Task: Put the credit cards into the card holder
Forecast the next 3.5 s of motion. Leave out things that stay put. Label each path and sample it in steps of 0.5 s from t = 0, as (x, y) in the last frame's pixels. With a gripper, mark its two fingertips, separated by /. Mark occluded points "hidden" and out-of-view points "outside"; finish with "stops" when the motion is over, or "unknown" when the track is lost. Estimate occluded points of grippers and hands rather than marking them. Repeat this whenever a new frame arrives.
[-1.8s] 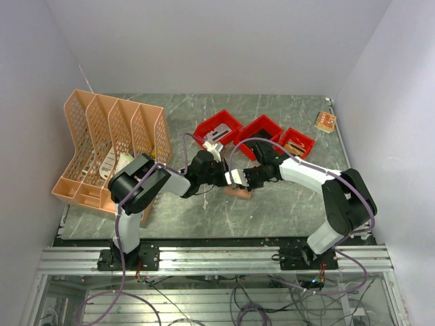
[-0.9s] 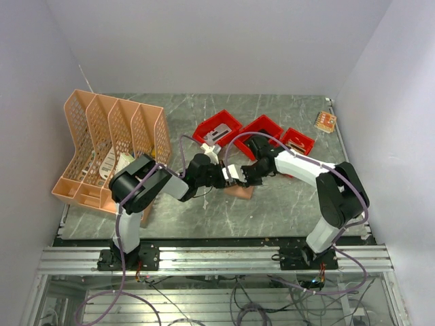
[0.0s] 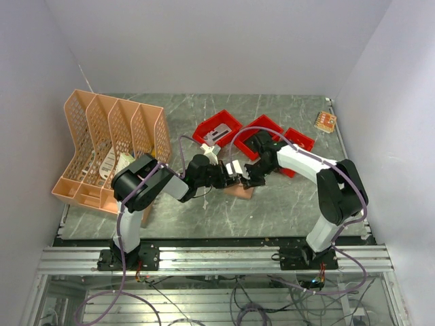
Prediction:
robot's left gripper: (239, 183)/(239, 183) (239, 183)/(239, 183) (239, 183)/(239, 183) (239, 183)/(239, 183) (239, 184)/(239, 184) (238, 183)/(238, 183) (222, 157)/(230, 158) (182, 107)/(203, 111)
robot's right gripper: (244, 189)/(244, 188) (243, 181)/(242, 179) (242, 183)/(242, 182) (241, 184)/(241, 183) (240, 185)/(240, 184) (240, 185)/(239, 184) (257, 154)/(263, 135) (282, 94)/(308, 80)

